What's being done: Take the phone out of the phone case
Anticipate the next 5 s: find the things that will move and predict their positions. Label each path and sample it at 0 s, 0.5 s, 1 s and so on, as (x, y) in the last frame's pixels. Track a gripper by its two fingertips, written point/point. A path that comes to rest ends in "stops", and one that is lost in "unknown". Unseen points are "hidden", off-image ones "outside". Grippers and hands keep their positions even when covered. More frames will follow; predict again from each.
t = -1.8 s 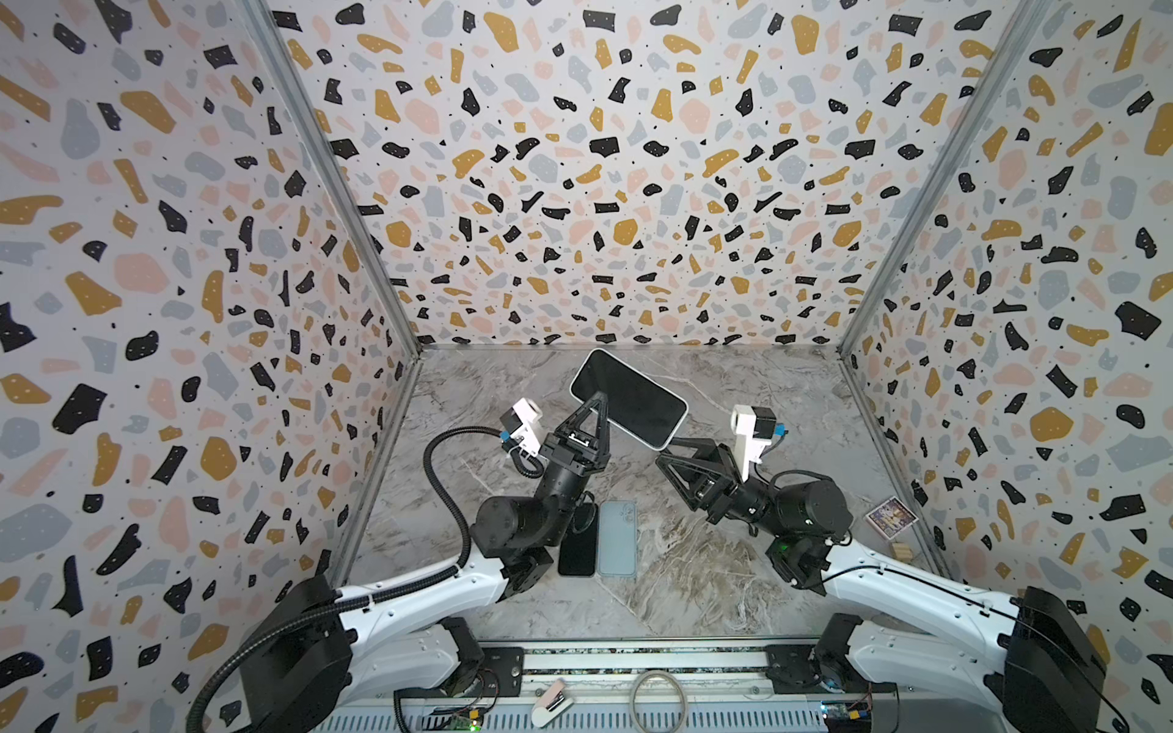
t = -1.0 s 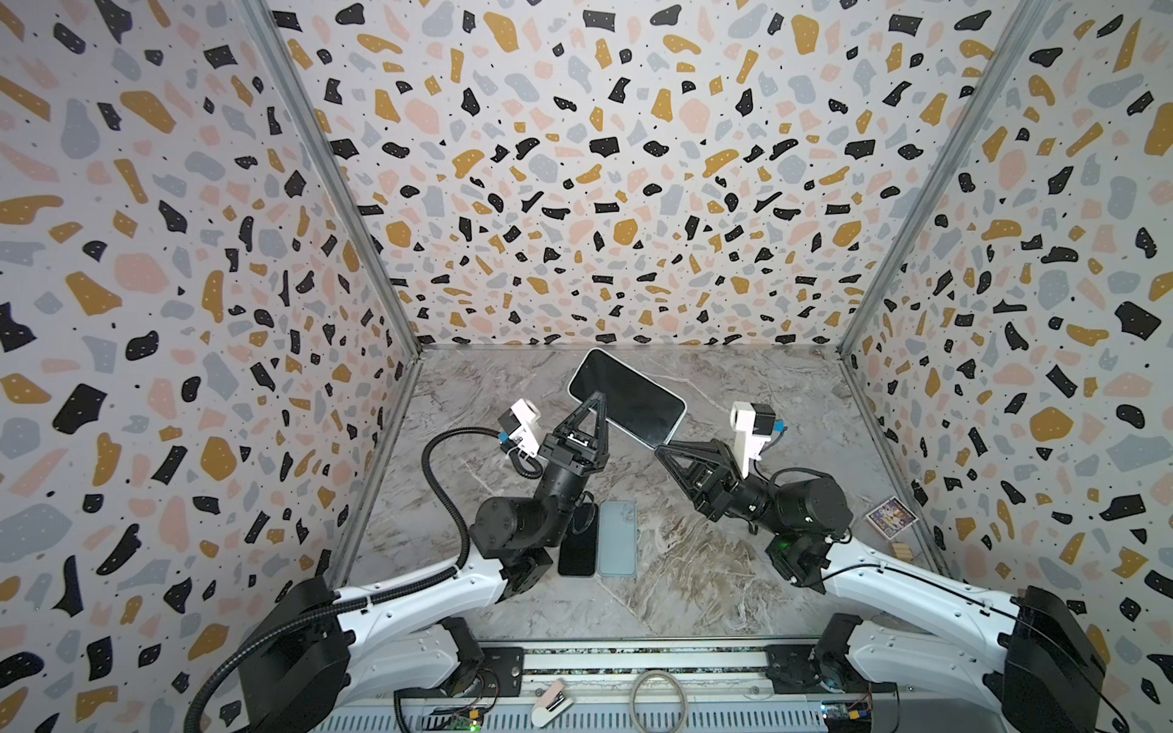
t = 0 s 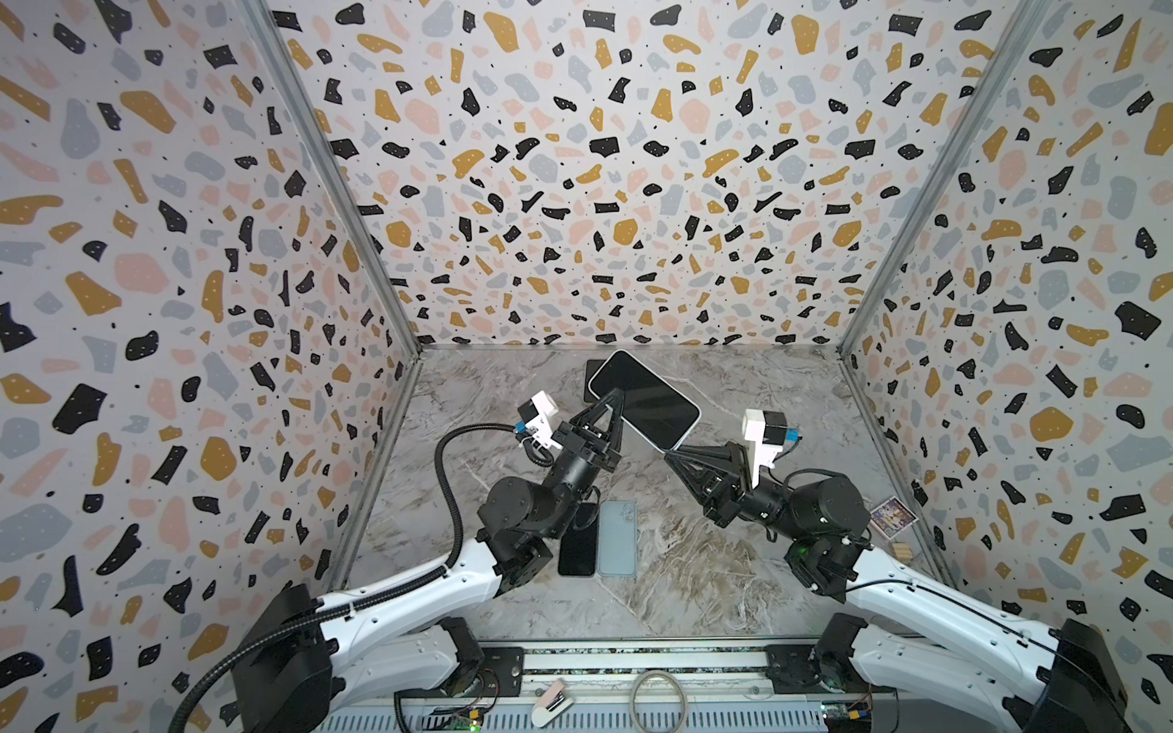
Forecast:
black-screen smartphone: (643, 399) (651, 398) (654, 398) (655, 405) (662, 419) (671, 424) (672, 425) (673, 425) (675, 427) (678, 427) (677, 416)
light blue phone case: (643, 399) (651, 398) (654, 398) (655, 405) (662, 420) (671, 426) (672, 427) (673, 427) (675, 428) (678, 429) (677, 418)
left gripper: (616, 388)/(621, 401) (626, 385)/(629, 399) (630, 383)/(632, 398) (632, 388)/(634, 403) (642, 401)/(643, 413) (654, 405)/(653, 418) (654, 405)/(653, 418) (654, 405)/(653, 418) (657, 406)/(655, 419) (663, 405)/(659, 418) (669, 388)/(665, 402)
right gripper: (673, 447)/(663, 454) (675, 447)/(667, 454) (676, 447)/(669, 454) (678, 451)/(665, 463) (702, 450)/(688, 468) (726, 444)/(721, 459) (717, 451)/(717, 463) (712, 459)/(710, 468) (712, 464)/(707, 472) (713, 467)/(707, 476) (705, 463)/(697, 472)

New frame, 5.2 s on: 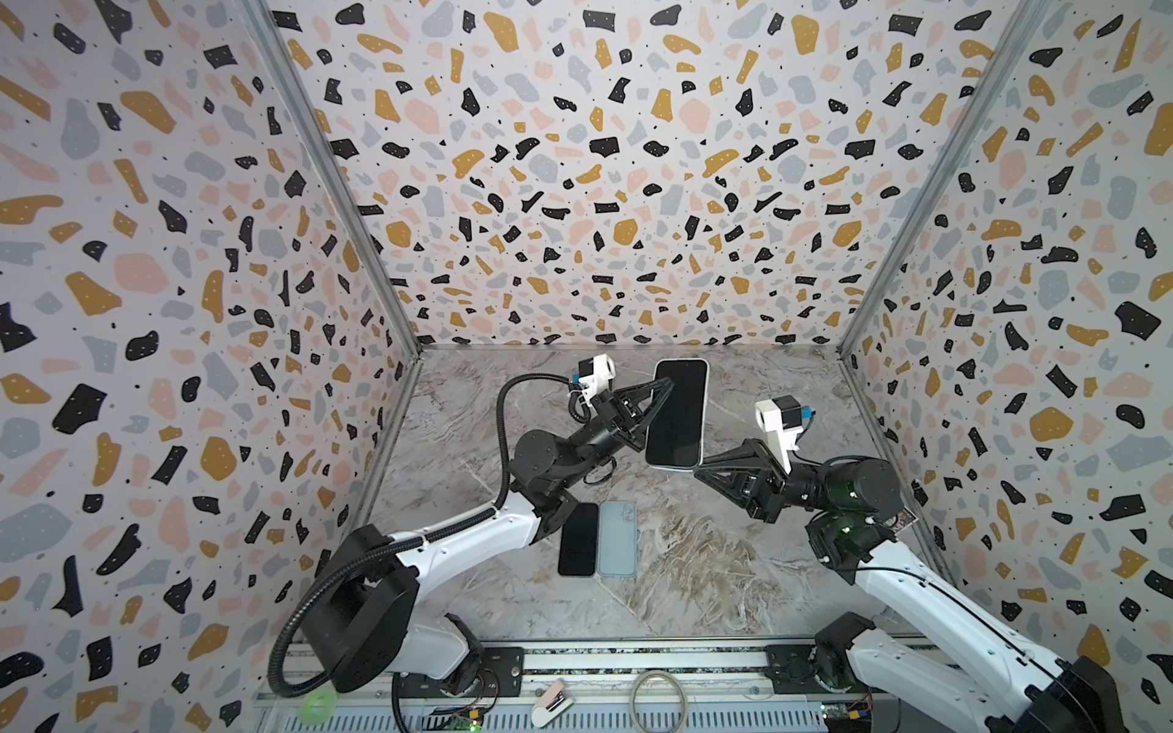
black-screen smartphone: (676, 412) (674, 410) (671, 407) (674, 419) (677, 432) (674, 431) (674, 430) (674, 429) (675, 431) (678, 439) (682, 448)
light blue phone case: (676, 414) (674, 412) (671, 409) (674, 421) (677, 434) (674, 432) (674, 432) (674, 431) (675, 432) (678, 441) (682, 449)
left gripper: (671, 381)/(667, 396) (668, 380)/(665, 394) (663, 377)/(662, 392) (668, 389)/(666, 403) (673, 401)/(670, 414) (671, 401)/(667, 414) (670, 401)/(667, 413) (670, 400)/(667, 413) (670, 401)/(668, 414) (674, 410)/(671, 423) (679, 418)/(674, 431)
right gripper: (702, 462)/(693, 471) (699, 459)/(691, 468) (697, 454)/(689, 464) (702, 452)/(698, 462) (708, 449)/(707, 460) (697, 486)/(698, 498) (695, 482)/(692, 493) (693, 479)/(685, 488) (692, 477)/(682, 485) (698, 481)/(689, 492) (704, 485)/(697, 498)

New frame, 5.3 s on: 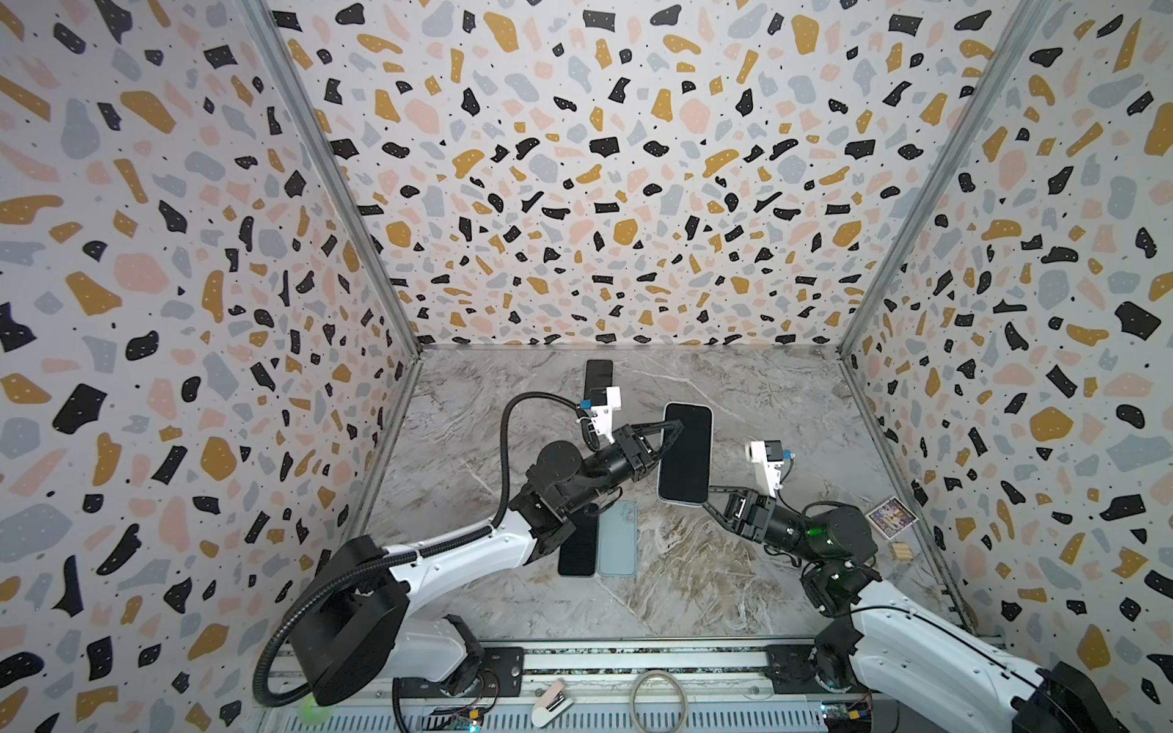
left gripper: (682, 423)/(676, 436) (682, 420)/(676, 435) (658, 408)/(664, 423) (603, 386)/(650, 403) (658, 449)/(682, 495) (666, 457)/(686, 494) (673, 464)/(690, 493) (680, 469)/(693, 492) (685, 469)/(694, 490) stops

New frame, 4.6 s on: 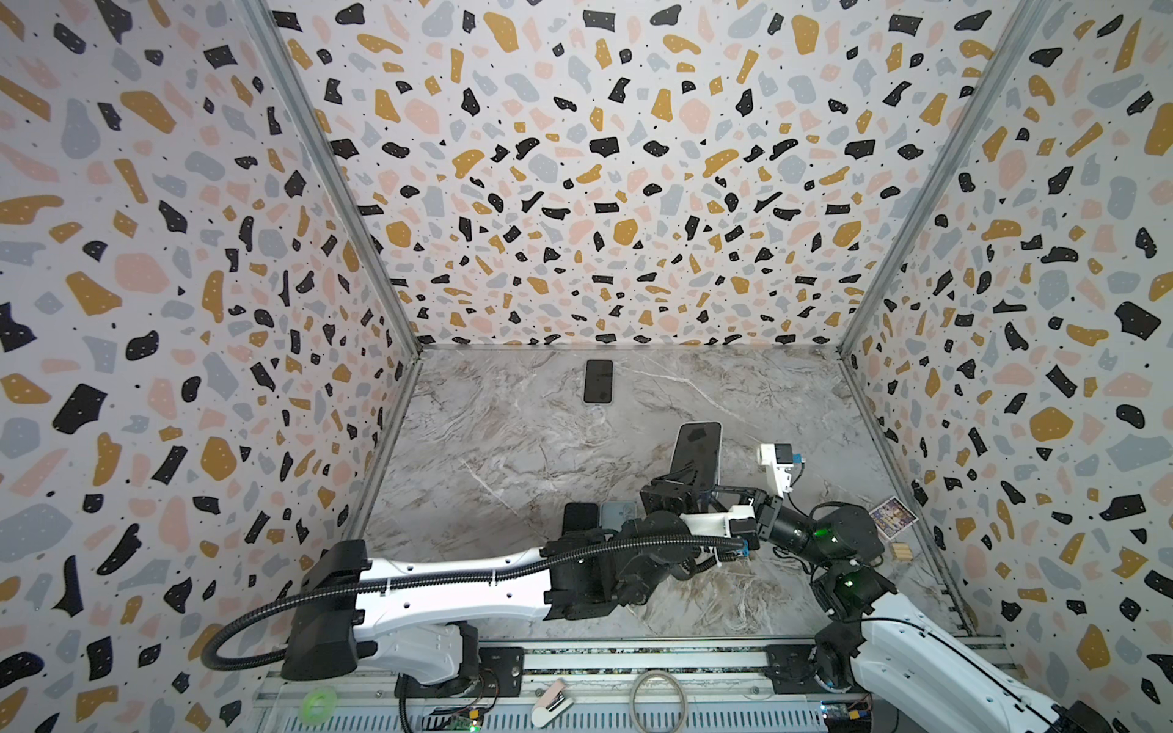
black-screen smartphone: (693, 464) (693, 467) (693, 471) (689, 468) (685, 466) (681, 478) (668, 518) (663, 531) (658, 541) stops
light blue phone case: (693, 465) (694, 469) (695, 473) (695, 468) (704, 467) (717, 474) (726, 487) (725, 494) (724, 498) (722, 507) (717, 520)
left gripper: (691, 469)/(695, 487) (692, 472)/(695, 488) (693, 475)/(695, 489) (689, 472)/(692, 487) (683, 471)/(688, 485) (678, 483)/(683, 496) (668, 519)/(672, 531) (662, 532)/(665, 544) (656, 544)/(660, 555) stops
right gripper: (711, 487)/(707, 502) (711, 487)/(707, 502) (711, 487)/(707, 502) (711, 489)/(707, 502) (717, 492)/(713, 503) (727, 499)/(722, 509) (729, 512)/(727, 520) (728, 518)/(726, 525) (728, 521)/(726, 529) (725, 530)/(723, 537) (722, 541)/(720, 548)

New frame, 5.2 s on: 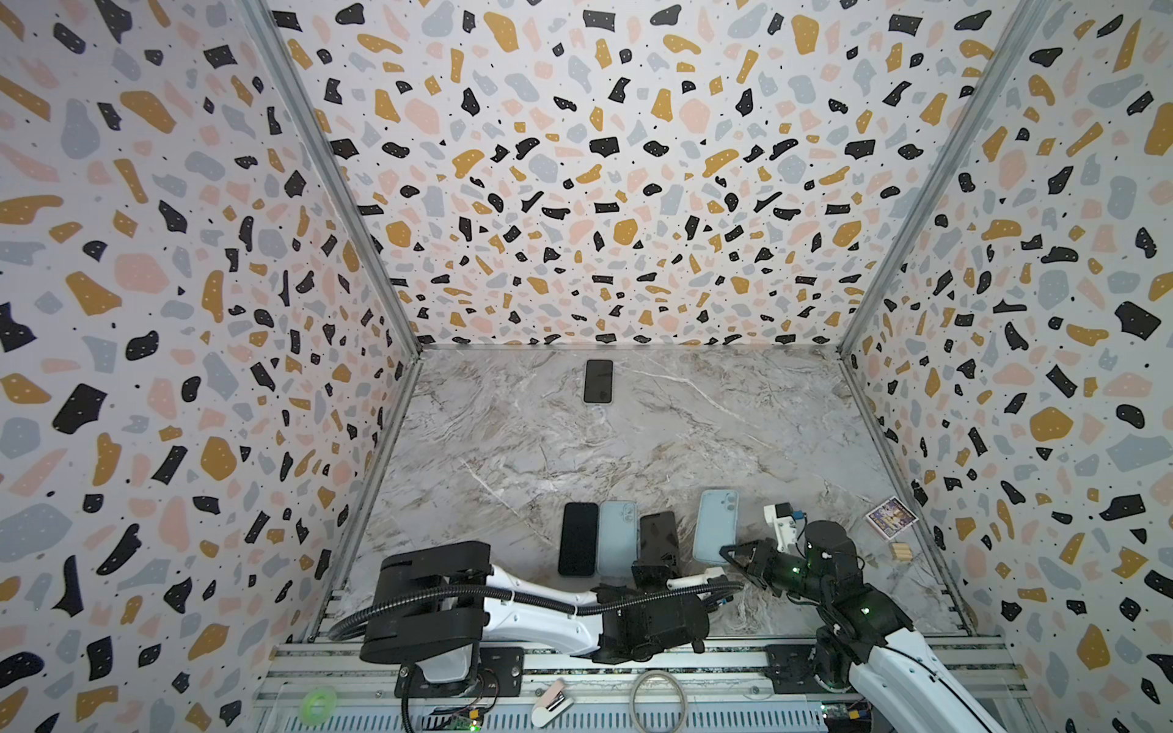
black-screen smartphone: (658, 542) (656, 537) (656, 538) (655, 538) (649, 536) (641, 534) (630, 531) stops
light blue phone case: (715, 526) (711, 526) (703, 535) (695, 538) (687, 533) (678, 529) (667, 527) stops
black-screen smartphone: (579, 539) (579, 539) (579, 539) (578, 539) (574, 539) (566, 539) (554, 538) stops
light blue phone case: (618, 537) (618, 537) (618, 537) hidden (610, 537) (605, 536) (592, 534) stops
left gripper: (656, 548)/(660, 559) (654, 559)/(660, 570) (625, 526)/(667, 541) (591, 490)/(662, 508) (556, 478)/(635, 484) (533, 471)/(617, 470) (519, 468)/(607, 466) (513, 468)/(601, 465) (511, 469)/(599, 465) (515, 453)/(596, 445) (585, 379)/(629, 379)
right gripper: (720, 546)/(718, 553) (718, 546)/(717, 553) (713, 554)/(710, 561) (706, 558)/(702, 565) (698, 552)/(694, 559) (689, 549)/(686, 556) (677, 545)/(673, 552) (669, 540)/(665, 549) (663, 537)/(660, 544) (673, 517)/(667, 528) (680, 508)/(682, 520)

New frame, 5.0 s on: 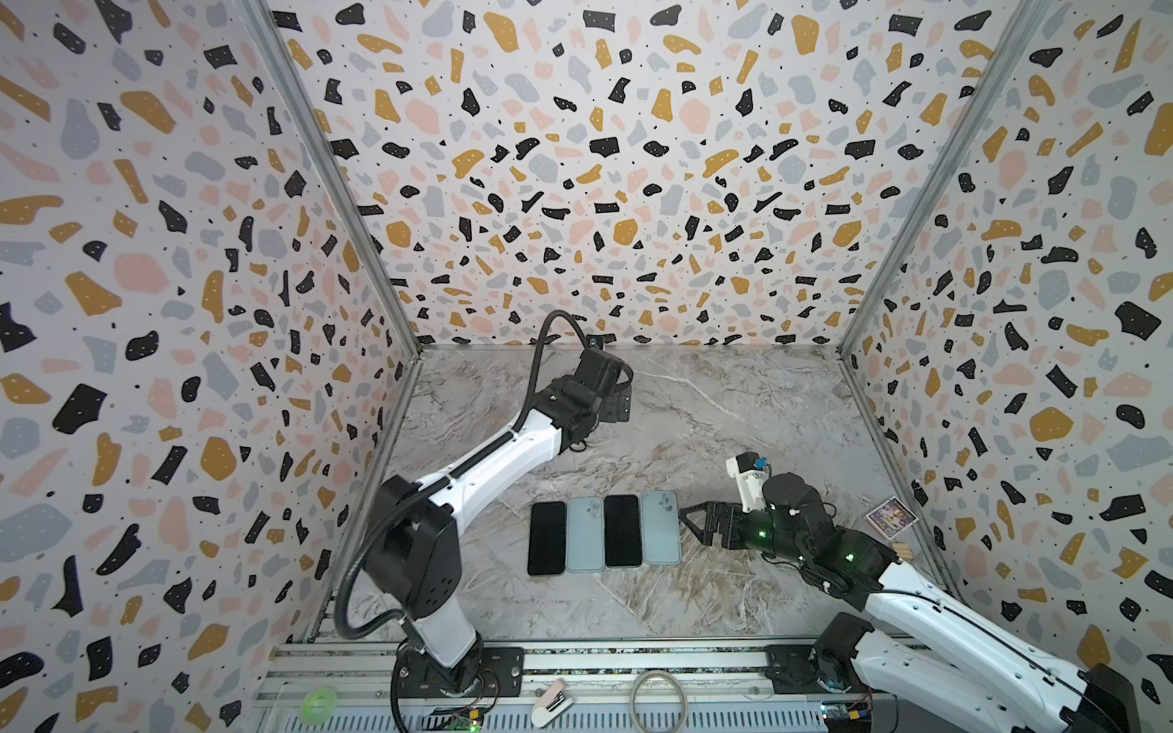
smartphone in dark case: hidden hidden hidden hidden hidden hidden hidden hidden (598, 388) (599, 397) (618, 411)
left gripper: (585, 379)/(629, 379) (584, 380)/(624, 380) (584, 382)/(622, 382) (586, 385)/(625, 385) (586, 385)/(625, 385) (585, 383)/(624, 383) (586, 382)/(621, 382) (588, 381)/(617, 381) (587, 386)/(615, 386) (588, 395)/(614, 395) (607, 409)/(631, 411)
right gripper: (680, 508)/(682, 520) (678, 508)/(679, 519) (676, 508)/(676, 518) (673, 508)/(673, 517) (671, 508)/(673, 517) (671, 506)/(671, 517) (670, 506)/(670, 516) (669, 506)/(669, 515) (675, 500)/(675, 509) (684, 483)/(684, 491) (680, 462)/(679, 469)

